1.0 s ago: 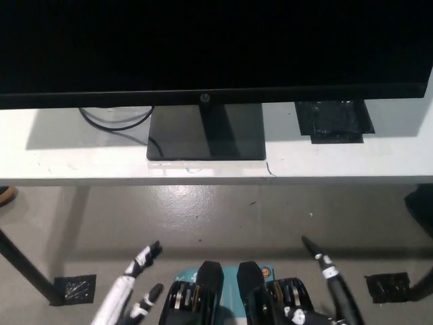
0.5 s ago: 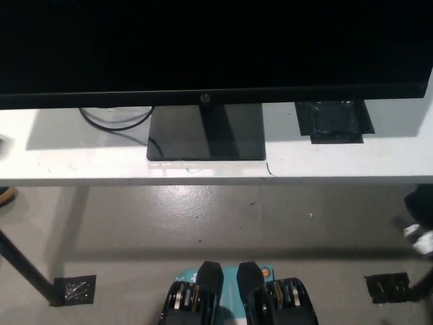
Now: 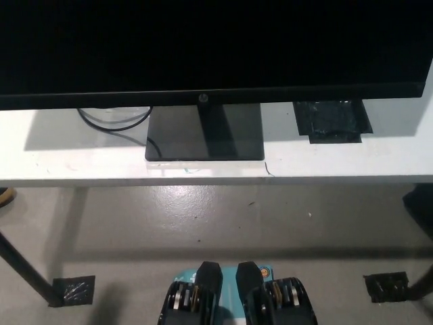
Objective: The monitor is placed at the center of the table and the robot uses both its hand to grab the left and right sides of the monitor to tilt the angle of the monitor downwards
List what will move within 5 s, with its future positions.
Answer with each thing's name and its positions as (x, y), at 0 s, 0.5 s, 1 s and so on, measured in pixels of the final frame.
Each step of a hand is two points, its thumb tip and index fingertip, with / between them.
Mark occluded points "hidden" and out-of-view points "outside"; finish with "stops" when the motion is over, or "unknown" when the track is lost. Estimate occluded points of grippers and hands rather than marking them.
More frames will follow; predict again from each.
black HP monitor: (206, 54) (206, 54) (206, 54) (206, 54) (206, 54) (205, 54) (202, 54) (202, 49) (201, 45) (202, 43) (205, 44)
left robot hand: outside outside outside outside outside outside outside outside (9, 81)/(0, 47) (7, 106)/(0, 72) (9, 160)/(0, 129)
right robot hand: outside outside (419, 81)/(432, 51) (405, 65)/(432, 28) (409, 56)/(432, 20) (409, 53)/(432, 19) (405, 59)/(431, 28) (394, 59)/(420, 31) (393, 60)/(415, 25) (396, 81)/(414, 39) (405, 127)/(417, 77)

